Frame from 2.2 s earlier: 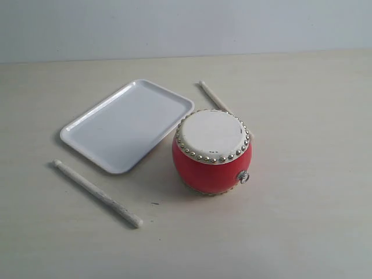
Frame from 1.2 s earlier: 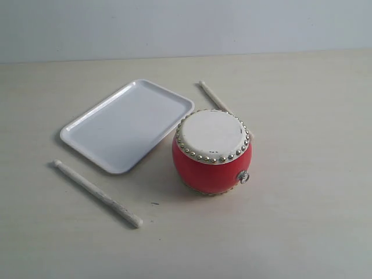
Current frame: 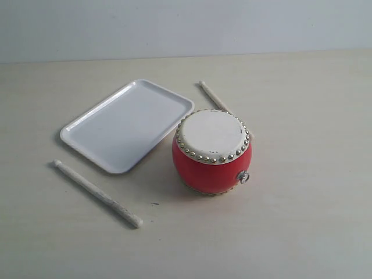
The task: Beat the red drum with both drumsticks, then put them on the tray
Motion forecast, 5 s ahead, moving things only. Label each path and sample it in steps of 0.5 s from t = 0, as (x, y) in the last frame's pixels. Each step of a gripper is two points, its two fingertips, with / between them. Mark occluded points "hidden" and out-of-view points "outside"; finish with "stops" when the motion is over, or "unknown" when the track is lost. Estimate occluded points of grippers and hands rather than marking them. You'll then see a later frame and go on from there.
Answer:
robot's left gripper: outside outside outside outside (3, 145)/(3, 145) (16, 161)/(16, 161) (17, 172)/(18, 172) (21, 168)/(22, 168) (17, 162)/(17, 162) outside outside
robot's right gripper: outside outside outside outside outside outside outside (328, 97)/(328, 97) (194, 151)/(194, 151) (123, 197)/(123, 197) (109, 225)/(126, 211)

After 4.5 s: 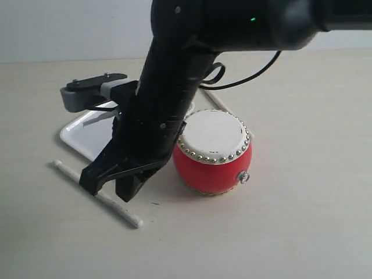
scuffed white wooden drumstick: (98, 194) (98, 194) (98, 194) (98, 194) (98, 194) (101, 181) (101, 122) (75, 124) (57, 126) (42, 129) (30, 132)
robot's left gripper: outside outside outside outside outside outside (50, 118)/(50, 118) (50, 137)/(63, 115) (44, 146)/(62, 112) (45, 155)/(63, 123) (49, 150)/(55, 140)
robot's right gripper: (123, 197)/(123, 197) (109, 225)/(126, 211) (114, 217)/(129, 203) (115, 218)/(129, 205) (116, 218)/(129, 207) (120, 221)/(128, 215) (123, 131)/(132, 129) (92, 165)/(103, 166) (56, 170)/(67, 172) (37, 167)/(50, 168) (36, 168)/(49, 169)

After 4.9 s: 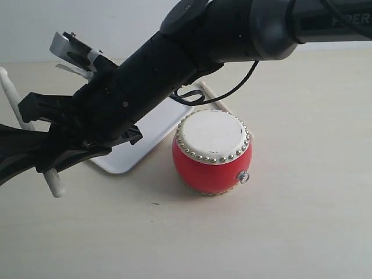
scuffed white wooden drumstick: (30, 132) (30, 132) (32, 135) (34, 144) (38, 155) (41, 167) (44, 177) (43, 184) stops
robot's left gripper: (48, 152)/(55, 139) (50, 148)/(55, 140) (51, 151)/(55, 143) (53, 158)/(58, 150) (55, 167)/(60, 159) (55, 186)/(61, 179) (58, 196)/(64, 189) (55, 204)/(62, 197) stops
robot's right gripper: (37, 166)/(49, 167) (36, 168)/(48, 169) (32, 149)/(69, 154) (150, 51)/(175, 63) (237, 55)/(258, 57) (235, 104)/(255, 102) (231, 114)/(245, 111) (232, 120)/(247, 117) (234, 128)/(249, 125) (234, 130)/(249, 127) (238, 130)/(252, 126)

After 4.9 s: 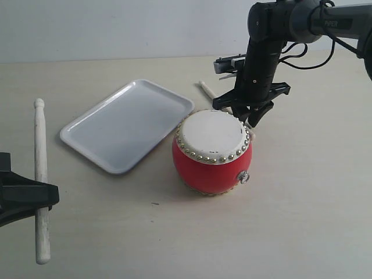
scuffed white wooden drumstick: (41, 181) (41, 181) (42, 178) (26, 137) (9, 101) (57, 130) (103, 177) (104, 170) (120, 166) (137, 162) (110, 139)
plain white wooden drumstick: (227, 110) (227, 110) (229, 111) (236, 59) (272, 14) (309, 52) (328, 135) (300, 176) (288, 180) (276, 185) (280, 205)
robot's left gripper: (53, 202)/(60, 196) (53, 201)/(60, 195) (55, 203)/(62, 197) (33, 151)/(41, 147) outside/(5, 130) (40, 157)/(49, 163) (87, 194)/(95, 202) (90, 184)/(98, 192) (116, 189)/(123, 198) (121, 178)/(129, 187) (94, 153)/(102, 162)
robot's right gripper: (238, 130)/(252, 126) (236, 131)/(250, 127) (237, 132)/(247, 130) (249, 93)/(257, 91) (271, 1)/outside (330, 99)/(341, 95) (347, 186)/(358, 182) (323, 224)/(333, 219) (311, 249)/(321, 243) (300, 237)/(310, 232) (300, 247)/(311, 242)

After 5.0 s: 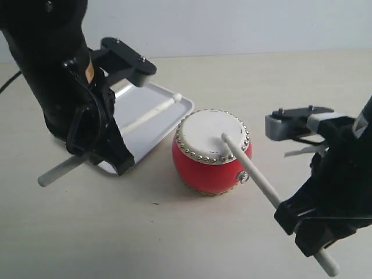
scuffed white wooden drumstick: (110, 139) (125, 134) (140, 128) (147, 155) (152, 159) (147, 105) (151, 188) (161, 177) (148, 121) (157, 151) (158, 152)
plain white wooden drumstick: (280, 205) (266, 209) (253, 214) (272, 165) (286, 163) (258, 200) (286, 153) (281, 196) (253, 200) (271, 170) (275, 165)
robot's left gripper: (94, 153)/(102, 162) (121, 189)/(129, 197) (128, 170)/(136, 178) (129, 166)/(137, 174) (131, 205)/(139, 213) (130, 132)/(139, 140) (135, 212)/(143, 219) (148, 210)/(157, 217) (137, 165)/(146, 173) (139, 238)/(147, 244) (152, 186)/(161, 193)
robot's right gripper: (300, 247)/(311, 242) (295, 221)/(306, 217) (272, 258)/(283, 254) (270, 243)/(281, 240) (300, 220)/(312, 217) (264, 271)/(274, 268) (286, 231)/(298, 228) (287, 257)/(298, 253) (258, 263)/(268, 260) (294, 222)/(305, 219) (264, 241)/(275, 238)

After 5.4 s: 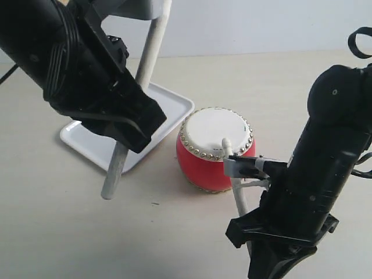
scuffed white wooden drumstick: (139, 89) (74, 73) (48, 59) (80, 63) (100, 85) (108, 98) (113, 100) (114, 106) (114, 112) stops
plain white wooden drumstick: (244, 216) (233, 139) (228, 94) (232, 99) (234, 105) (238, 106) (239, 106) (239, 104) (239, 100) (239, 94) (239, 90)
robot's left gripper: (135, 141)/(146, 148) (124, 111)/(135, 118) (39, 103)/(49, 107) (86, 86)/(92, 90) (93, 109)/(99, 113) (98, 115)/(103, 119) (103, 115)/(108, 119) (103, 122)/(109, 125) (97, 116)/(114, 125) (138, 108)/(155, 106) (151, 104)/(163, 92)
robot's right gripper: outside (217, 186)/(228, 185) (210, 177)/(221, 177) (220, 187)/(231, 185) (223, 189)/(234, 187) (231, 190)/(241, 188) (231, 191)/(242, 188) (231, 190)/(242, 188) (231, 190)/(241, 188) (223, 172)/(234, 170) (230, 201)/(240, 199)

